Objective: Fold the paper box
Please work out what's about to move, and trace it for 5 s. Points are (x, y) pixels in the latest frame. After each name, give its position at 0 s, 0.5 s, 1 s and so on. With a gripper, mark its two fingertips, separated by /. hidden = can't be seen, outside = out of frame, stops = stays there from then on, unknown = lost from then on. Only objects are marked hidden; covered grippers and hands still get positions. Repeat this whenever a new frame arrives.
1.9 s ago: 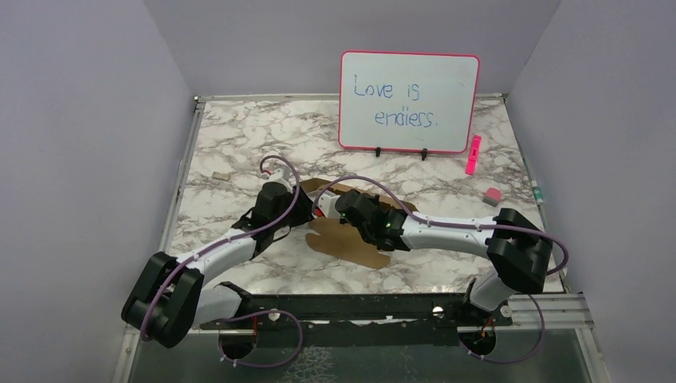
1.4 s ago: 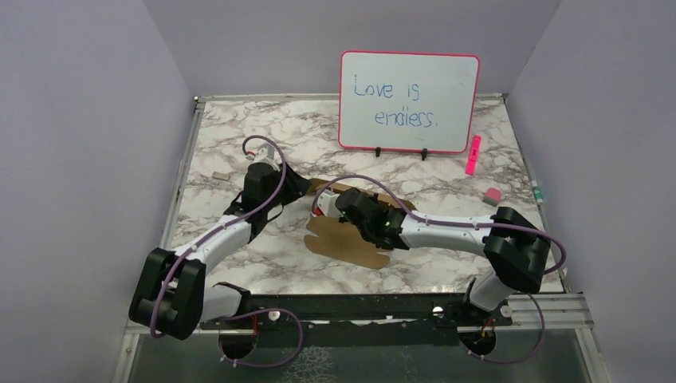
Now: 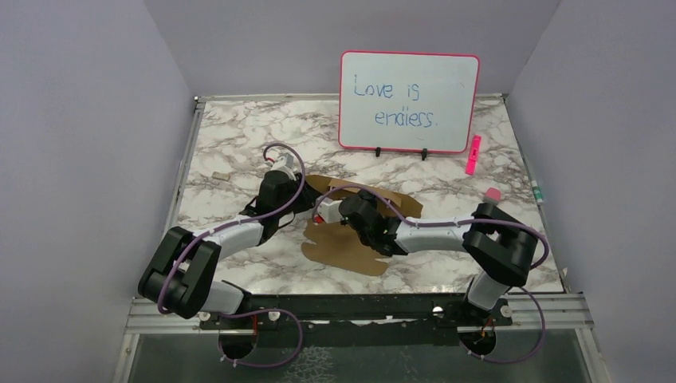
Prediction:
robot's left gripper: (317, 194)/(321, 193) (310, 198)/(316, 196) (320, 211)/(326, 210) (322, 204)/(329, 203) (311, 199)/(320, 197) (325, 196)/(331, 195) (328, 199)/(334, 198) (303, 187)/(312, 186) (285, 177)/(301, 177) (299, 178)/(305, 179) (314, 185)/(315, 186)

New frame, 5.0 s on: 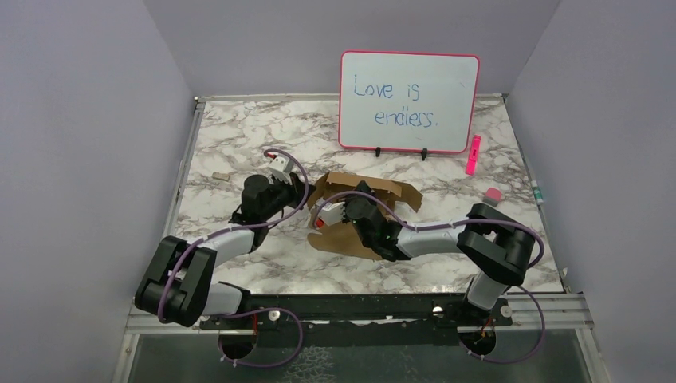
robot's left gripper: (314, 185)/(315, 185) (318, 193)/(320, 193) (320, 198)/(327, 199) (325, 203)/(333, 205) (326, 208)/(336, 210) (313, 199)/(329, 203) (284, 178)/(302, 179) (281, 169)/(296, 169) (303, 180)/(315, 183) (313, 192)/(323, 196) (317, 194)/(328, 200)

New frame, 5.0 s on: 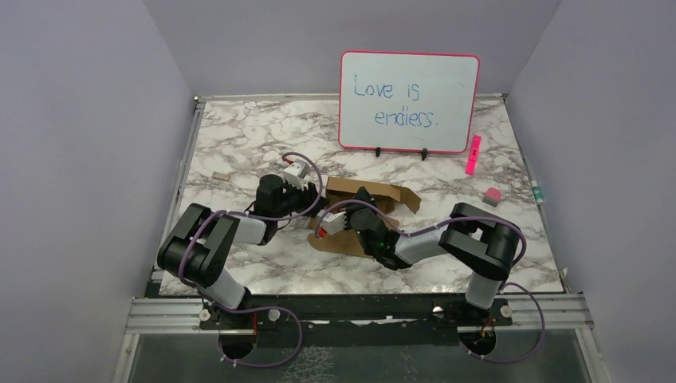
brown cardboard box: (360, 214) (361, 214) (361, 215) (360, 215) (360, 215) (359, 215) (359, 215) (358, 215) (355, 217) (352, 218) (346, 218)
robot's left gripper: (317, 194)/(328, 199) (318, 192)/(328, 197) (319, 194)/(327, 197) (321, 196)/(329, 199) (323, 197)/(331, 200) (324, 193)/(332, 195) (323, 191)/(329, 192) (319, 192)/(324, 192) (317, 194)/(320, 194) (316, 197)/(319, 197) (306, 198)/(309, 198)
robot's right gripper: (360, 188)/(360, 188) (361, 189)/(361, 188) (360, 189)/(360, 189) (359, 190)/(359, 190) (358, 190)/(358, 190) (358, 191)/(358, 190) (358, 191)/(358, 191) (356, 191)/(356, 191) (354, 192)/(354, 192) (354, 196)/(354, 194) (359, 203)/(360, 198)

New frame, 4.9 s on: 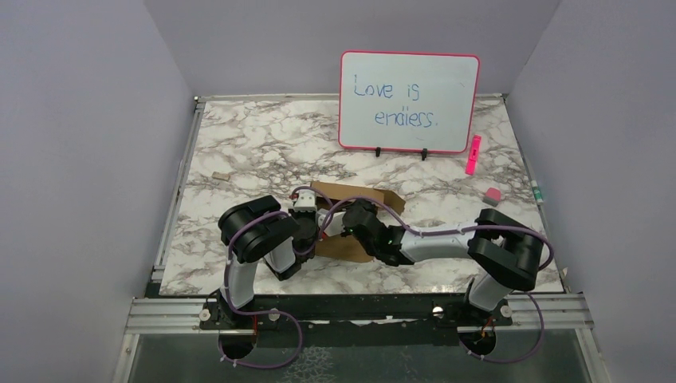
brown cardboard box: (348, 218) (342, 217) (341, 217) (340, 217) (339, 217) (339, 217) (338, 217) (336, 217) (332, 217) (329, 217) (324, 217)
robot's left gripper: (309, 198)/(311, 198) (301, 201)/(306, 201) (296, 203)/(314, 204) (292, 198)/(316, 197) (314, 190)/(343, 195) (342, 180)/(371, 193) (345, 180)/(369, 194) (343, 180)/(362, 193) (347, 183)/(358, 190) (345, 186)/(354, 192) (342, 184)/(347, 188)
robot's right gripper: (357, 202)/(358, 197) (359, 201)/(367, 188) (356, 196)/(383, 179) (370, 186)/(401, 181) (388, 192)/(416, 188) (385, 197)/(406, 192) (388, 200)/(401, 196) (390, 197)/(396, 195) (386, 197)/(394, 194) (382, 197)/(386, 195) (381, 198)/(383, 197)

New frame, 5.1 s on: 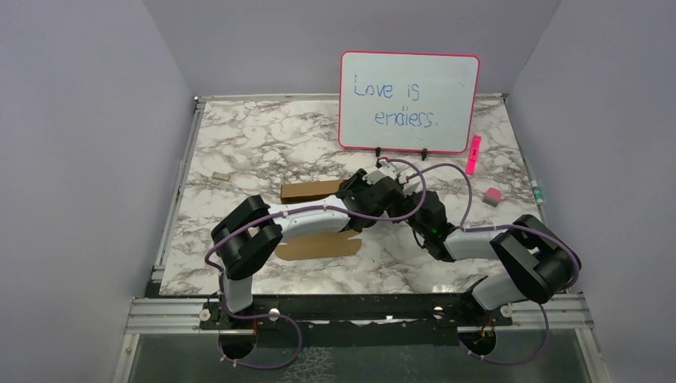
robot's left gripper: (342, 185)/(346, 188) (340, 181)/(350, 189) (333, 180)/(348, 190) (332, 181)/(345, 189) (330, 186)/(338, 192) (328, 196)/(347, 205) (316, 214)/(343, 220) (320, 205)/(347, 208) (323, 203)/(348, 206) stops
robot's right gripper: (381, 199)/(382, 198) (369, 197)/(381, 188) (368, 187)/(372, 184) (367, 188)/(369, 187) (365, 190)/(367, 188) (363, 191)/(365, 190) (363, 192)/(365, 190) (363, 193)/(364, 191) (363, 194)/(365, 192) (363, 194)/(365, 192) (361, 196)/(370, 187)

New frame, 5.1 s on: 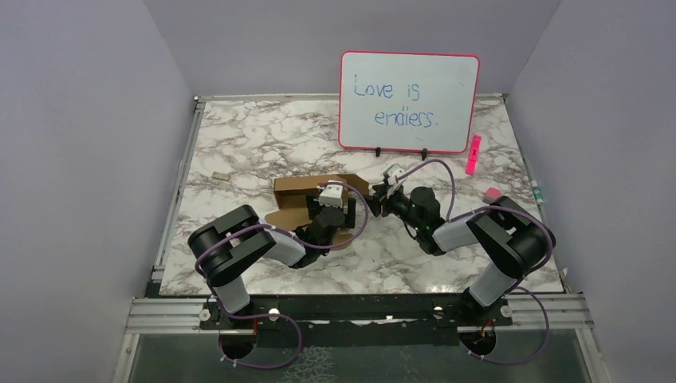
robot's left gripper: (325, 201)/(350, 204) (323, 201)/(349, 204) (325, 200)/(351, 203) (328, 201)/(354, 204) (326, 199)/(344, 200) (320, 196)/(337, 196) (323, 199)/(347, 202) (323, 202)/(343, 206) (323, 202)/(334, 203) stops
robot's right gripper: (361, 195)/(371, 187) (359, 186)/(364, 182) (362, 188)/(363, 187) (365, 191)/(365, 191) (365, 194)/(366, 193) (364, 196)/(365, 195) (363, 196)/(364, 195) (363, 196)/(364, 195) (360, 200)/(363, 197) (364, 188)/(371, 182) (352, 199)/(356, 195)

